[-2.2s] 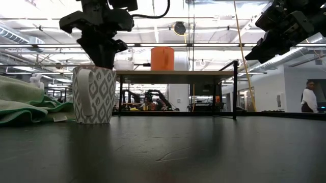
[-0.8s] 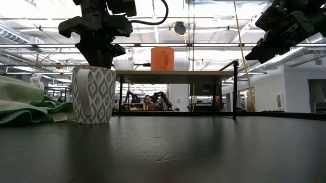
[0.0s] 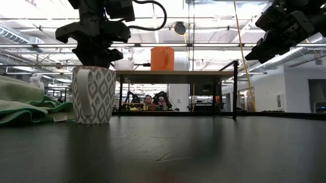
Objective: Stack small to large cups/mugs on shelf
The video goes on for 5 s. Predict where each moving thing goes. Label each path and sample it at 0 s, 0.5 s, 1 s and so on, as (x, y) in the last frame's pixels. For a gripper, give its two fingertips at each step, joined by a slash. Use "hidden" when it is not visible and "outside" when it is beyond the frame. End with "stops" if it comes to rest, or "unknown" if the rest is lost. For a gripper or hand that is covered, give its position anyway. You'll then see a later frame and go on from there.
gray and white patterned mug: (94, 95) (94, 95) (94, 95) (90, 94) (85, 94) (85, 94) (84, 95) (85, 88) (90, 74) (93, 62) (96, 51)
left gripper: (98, 83)/(104, 84) (98, 83)/(104, 84) (98, 83)/(103, 84) (99, 83)/(102, 84) (98, 83)/(101, 83) (98, 83)/(101, 83) (98, 81)/(100, 82) (99, 74)/(102, 74) (103, 61)/(106, 62) (106, 50)/(108, 51) (108, 41)/(111, 41)

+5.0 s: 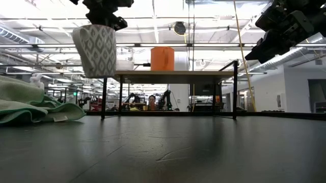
gray and white patterned mug: (96, 51) (100, 48) (102, 50) (107, 39) (118, 30) (133, 34) (148, 32) (164, 31) (170, 27) (171, 27) (163, 29)
left gripper: (108, 41)/(111, 41) (110, 38)/(113, 39) (111, 40)/(114, 40) (113, 29)/(116, 30) (120, 19)/(123, 20) (134, 24)/(136, 24) (147, 23)/(149, 23) (160, 22)/(162, 21) (166, 19)/(168, 18) (167, 18)/(169, 18) (160, 21)/(162, 20)

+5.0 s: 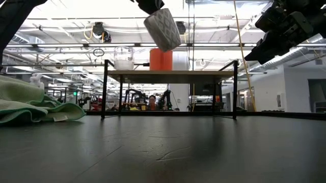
gray and white patterned mug: (163, 29) (158, 29) (159, 47) (160, 73) (161, 89) (165, 89) (167, 88) (165, 91) (162, 94) stops
left gripper: (160, 21)/(162, 20) (157, 19)/(160, 19) (160, 35)/(162, 35) (163, 60)/(166, 60) (166, 76)/(169, 76) (170, 75)/(173, 75) (171, 74)/(174, 74) (169, 77)/(173, 77) (168, 81)/(171, 81) stops

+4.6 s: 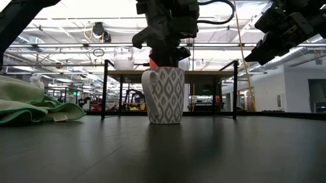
left gripper: (169, 82)/(172, 82) (170, 82)/(170, 82) (171, 82)/(169, 81) (172, 82)/(168, 81) (169, 78)/(171, 78) (164, 32)/(173, 37) outside outside outside outside outside

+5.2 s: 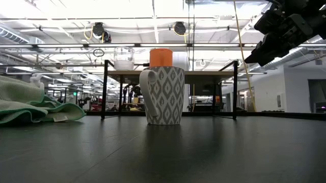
left gripper: outside (100, 0)/(97, 11) (102, 9)/(92, 25) (85, 16)/(78, 33) (78, 39)/(73, 50) (79, 52)/(74, 42) (79, 51)/(74, 40) (78, 50)/(74, 39) (76, 50)/(74, 38) (76, 50)/(74, 37) (75, 58)/(73, 44)
right gripper: (244, 62)/(261, 66) (244, 62)/(261, 66) (244, 62)/(261, 66) (244, 62)/(261, 66) (244, 62)/(261, 66) (244, 62)/(261, 66) (231, 40)/(243, 52) (214, 35)/(223, 46) (196, 31)/(205, 42) (182, 21)/(195, 36) (165, 27)/(181, 38)

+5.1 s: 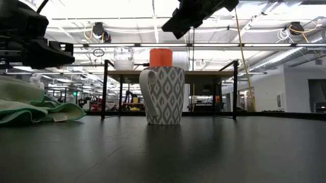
right gripper: (162, 29)/(178, 39) (164, 33)/(176, 39) (166, 48)/(159, 34) (165, 44)/(158, 27) (165, 43)/(157, 26) (164, 44)/(156, 27) (162, 48)/(154, 31) (159, 61)/(152, 41) (161, 66)/(153, 46) (165, 72)/(156, 52) (170, 77)/(157, 57)

